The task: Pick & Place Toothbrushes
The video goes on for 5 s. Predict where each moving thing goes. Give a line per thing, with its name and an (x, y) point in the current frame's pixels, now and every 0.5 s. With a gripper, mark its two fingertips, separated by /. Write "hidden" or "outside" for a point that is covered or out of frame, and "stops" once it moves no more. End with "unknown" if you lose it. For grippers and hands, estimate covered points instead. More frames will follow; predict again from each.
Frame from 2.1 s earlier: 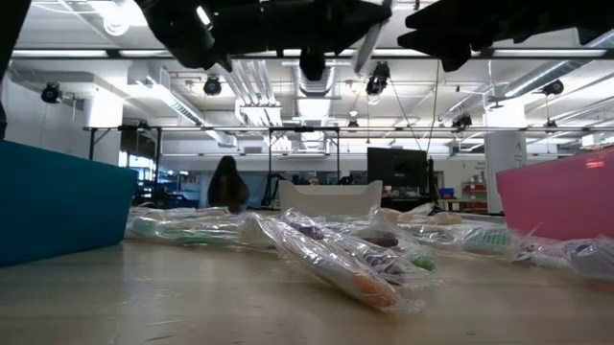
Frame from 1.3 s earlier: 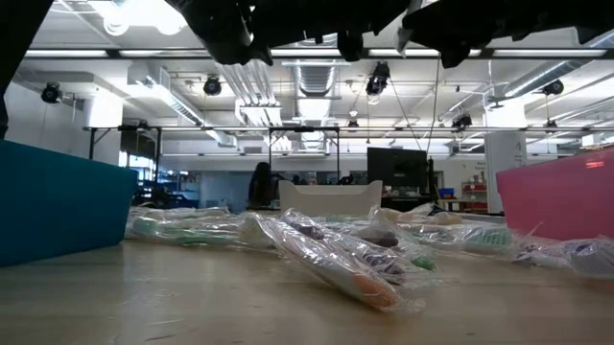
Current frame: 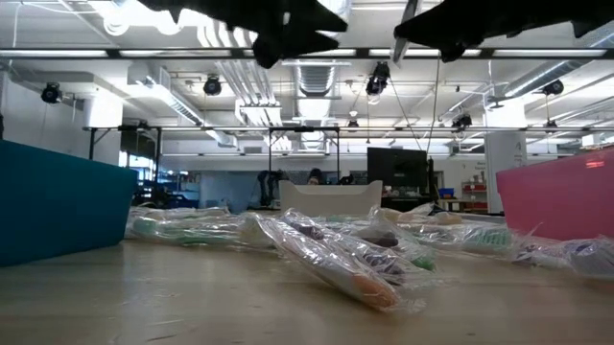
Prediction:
wrapped white-gray toothbrush: (409, 16) (380, 51) (352, 85) (334, 118) (334, 150) (332, 178) (329, 189) (324, 195) stops
robot's left gripper: (331, 48)/(340, 31) (285, 47)/(288, 26) (281, 53)/(284, 31) stops
robot's right gripper: (393, 35)/(393, 36) (380, 59)/(381, 59) (356, 106)/(357, 106) (352, 152)/(352, 152) (354, 182)/(354, 182) (348, 198)/(348, 197) (347, 211)/(348, 210) (346, 213)/(346, 210) (344, 210)/(345, 205) (321, 188)/(323, 186) (296, 170)/(296, 170)

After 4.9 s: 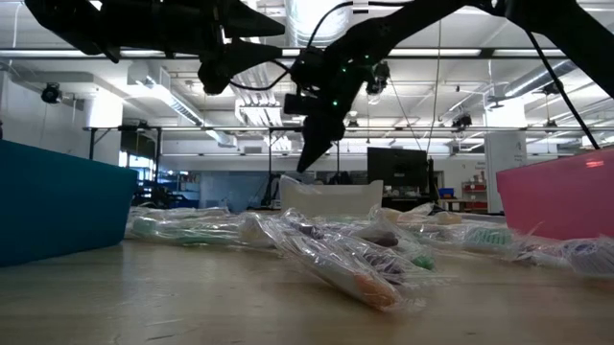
robot's left gripper: (280, 52)/(283, 31) (280, 52)/(283, 31) (280, 53)/(283, 31) (280, 53)/(283, 32) (280, 53)/(283, 32) (280, 54)/(283, 33) (280, 54)/(283, 34) (281, 46)/(284, 28) (279, 44)/(284, 30) (277, 51)/(283, 37) (271, 27)/(277, 10)
robot's right gripper: (299, 169)/(299, 169) (284, 174)/(284, 174) (289, 176)/(289, 176) (294, 178)/(294, 178) (294, 187)/(294, 187) (306, 199)/(306, 199) (324, 168)/(324, 168) (351, 184)/(351, 184) (347, 189)/(349, 189) (349, 199)/(351, 198) (348, 205)/(349, 204)

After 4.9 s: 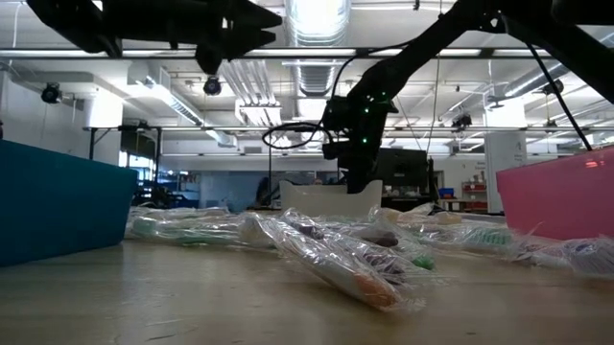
wrapped green-bristled toothbrush: (451, 237) (451, 237) (451, 237) (451, 237) (451, 237) (451, 237) (451, 237) (451, 237) (453, 235) (452, 229) (437, 224)
robot's left gripper: (274, 34)/(280, 19) (269, 25)/(274, 6) (269, 61)/(274, 41) (266, 75)/(271, 59) (261, 91)/(267, 76) (256, 94)/(266, 79) (256, 93)/(266, 79) (256, 95)/(265, 81) (255, 97)/(264, 84) stops
robot's right gripper: (350, 206)/(352, 205) (354, 192)/(354, 192) (344, 132)/(344, 132) (383, 97)/(383, 97) (427, 87)/(426, 87) (435, 124)/(434, 125) (382, 140)/(382, 140) (391, 180)/(367, 170) (403, 231)/(369, 221) (394, 238)/(385, 235) (400, 229)/(380, 223)

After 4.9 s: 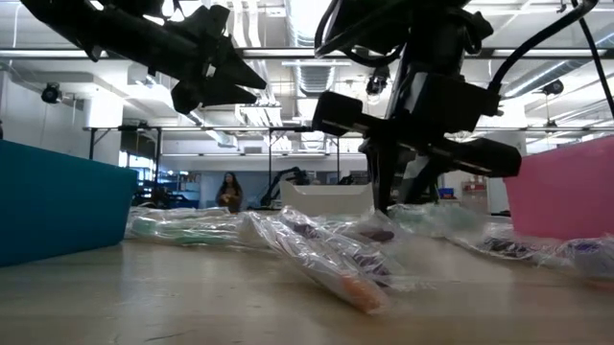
wrapped green-bristled toothbrush: (431, 220) (462, 238) (457, 242) (460, 246) (453, 247) (442, 233) (424, 183) (399, 141) (430, 166) (498, 244) (498, 244)
pink plastic bin: (564, 191) (570, 194) (575, 193) (577, 195) (577, 196) (577, 186) (575, 176) (572, 196) stops
robot's right gripper: (396, 226)/(383, 222) (416, 228)/(389, 220) (418, 226)/(406, 222) (426, 235)/(413, 232) (429, 243)/(410, 237) (417, 231)/(416, 231) (407, 151)/(407, 151) (369, 138)/(368, 137) (456, 103)/(456, 103) (452, 123)/(444, 125) (490, 203)/(450, 205)

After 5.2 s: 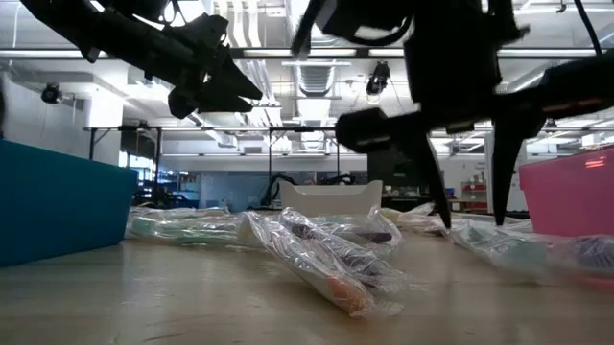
wrapped green-bristled toothbrush: (498, 244) (470, 244) (473, 241) (468, 235) (463, 228) (451, 197) (410, 68) hidden hidden (585, 58) hidden
robot's right gripper: (500, 223)/(456, 226) (495, 246)/(487, 247) (509, 243)/(474, 246) (505, 236)/(481, 239) (495, 234)/(491, 235) (472, 207)/(469, 207) (444, 88)/(442, 89) outside outside outside outside

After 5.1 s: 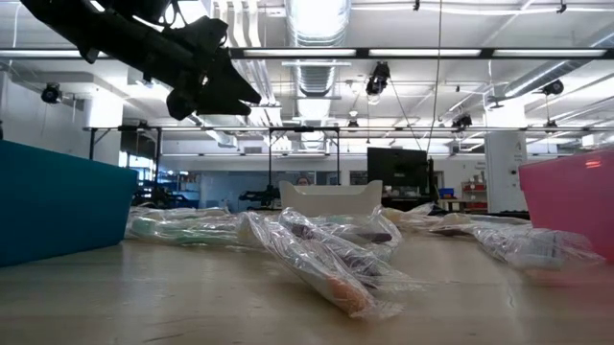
robot's left gripper: (249, 111)/(258, 100) (249, 111)/(258, 100) (249, 111)/(258, 100) (249, 111)/(258, 100) (249, 111)/(258, 100) (249, 110)/(256, 102) (249, 108)/(257, 100) (250, 108)/(258, 99) (250, 106)/(258, 98) (240, 98)/(248, 91) (238, 94)/(246, 85)
robot's right gripper: outside outside outside outside (515, 90)/(514, 91) (468, 86)/(468, 86) (471, 75)/(471, 75) (482, 82)/(481, 82) stops

